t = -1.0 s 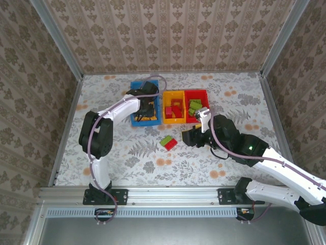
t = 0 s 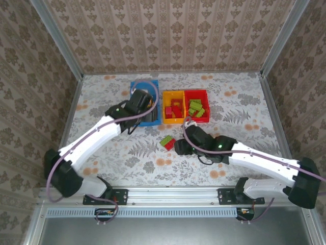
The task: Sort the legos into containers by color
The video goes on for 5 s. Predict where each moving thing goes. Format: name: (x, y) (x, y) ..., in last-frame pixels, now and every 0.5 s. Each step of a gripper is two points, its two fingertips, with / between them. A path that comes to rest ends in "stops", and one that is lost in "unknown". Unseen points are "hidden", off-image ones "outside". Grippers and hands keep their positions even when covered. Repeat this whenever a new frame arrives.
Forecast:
green lego brick: (166, 140) (166, 140) (166, 140) (166, 140) hidden hidden hidden hidden (193, 113) stops
robot's left gripper: (138, 111)/(152, 112) (126, 136)/(141, 135) (123, 139)/(137, 138) (123, 139)/(137, 138) (123, 139)/(138, 138) (118, 142)/(132, 140) (123, 144)/(138, 142) (156, 136)/(170, 139) (165, 135)/(180, 140) (164, 134)/(181, 141) (162, 138)/(174, 148)
robot's right gripper: (177, 145)/(188, 142) (167, 150)/(181, 149) (161, 145)/(178, 142) (155, 134)/(170, 130) (157, 144)/(171, 136) (160, 144)/(169, 137) (162, 127)/(173, 122) (193, 108)/(204, 105) (190, 109)/(202, 102) (191, 104)/(206, 98) (200, 131)/(212, 132)

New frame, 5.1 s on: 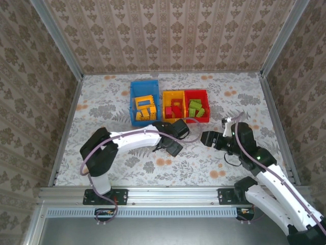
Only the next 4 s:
robot's left gripper: (163, 140)/(174, 149) (167, 145)/(173, 151) (168, 139)/(172, 142) (171, 102)/(176, 103) (169, 99)/(175, 100) (167, 96)/(176, 97) (120, 111)/(139, 108) (88, 139)/(108, 135) (92, 126)/(110, 124)
robot's right gripper: (201, 135)/(211, 137) (201, 138)/(210, 141) (199, 136)/(207, 139) (191, 112)/(200, 115) (191, 110)/(199, 113) (193, 111)/(202, 114) (214, 113)/(231, 118) (225, 127)/(244, 131) (224, 115)/(242, 118)

